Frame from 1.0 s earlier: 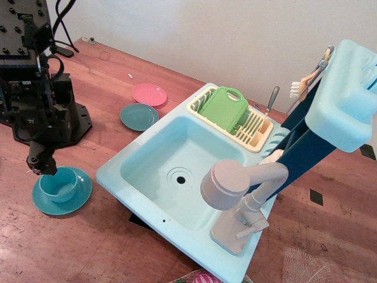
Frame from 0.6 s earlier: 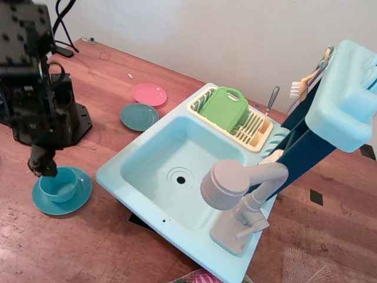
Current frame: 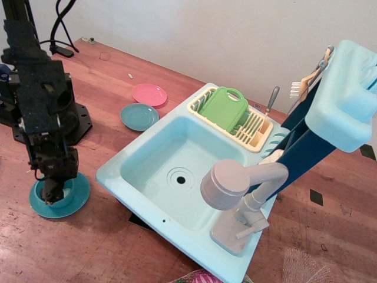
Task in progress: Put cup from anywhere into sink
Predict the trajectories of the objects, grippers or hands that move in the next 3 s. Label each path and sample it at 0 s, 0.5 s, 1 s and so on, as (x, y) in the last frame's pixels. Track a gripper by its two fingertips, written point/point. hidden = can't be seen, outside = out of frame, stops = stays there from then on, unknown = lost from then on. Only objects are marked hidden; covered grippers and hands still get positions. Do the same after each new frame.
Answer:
teal cup: (54, 190) (53, 190) (50, 179) (69, 146) (127, 176) (135, 173) (135, 142)
black robot gripper: (50, 202)/(58, 191) (50, 199)/(53, 192) (45, 183)/(50, 177) (63, 150)/(67, 145) (125, 186)/(127, 179) (136, 180)/(136, 174) (138, 146)/(137, 140)

